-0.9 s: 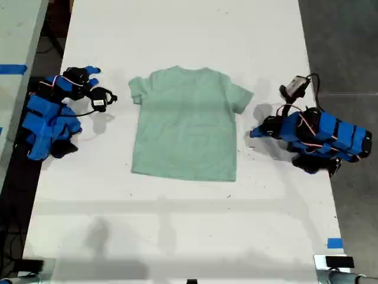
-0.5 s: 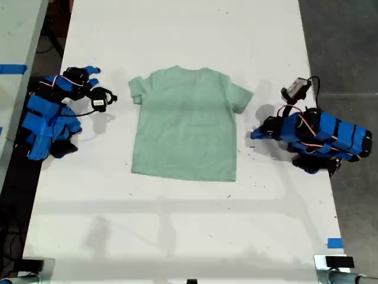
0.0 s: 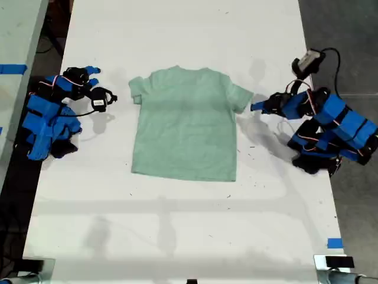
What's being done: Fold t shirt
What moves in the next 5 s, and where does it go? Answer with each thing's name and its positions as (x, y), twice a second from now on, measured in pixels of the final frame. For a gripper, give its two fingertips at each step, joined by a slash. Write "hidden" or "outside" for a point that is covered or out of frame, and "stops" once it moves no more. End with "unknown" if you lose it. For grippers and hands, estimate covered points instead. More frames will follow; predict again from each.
robot's right gripper: (260, 112)/(267, 115) (254, 93)/(262, 96) (248, 79)/(249, 80) (191, 102)/(193, 102) (241, 82)/(242, 83) (250, 135)/(251, 135) stops

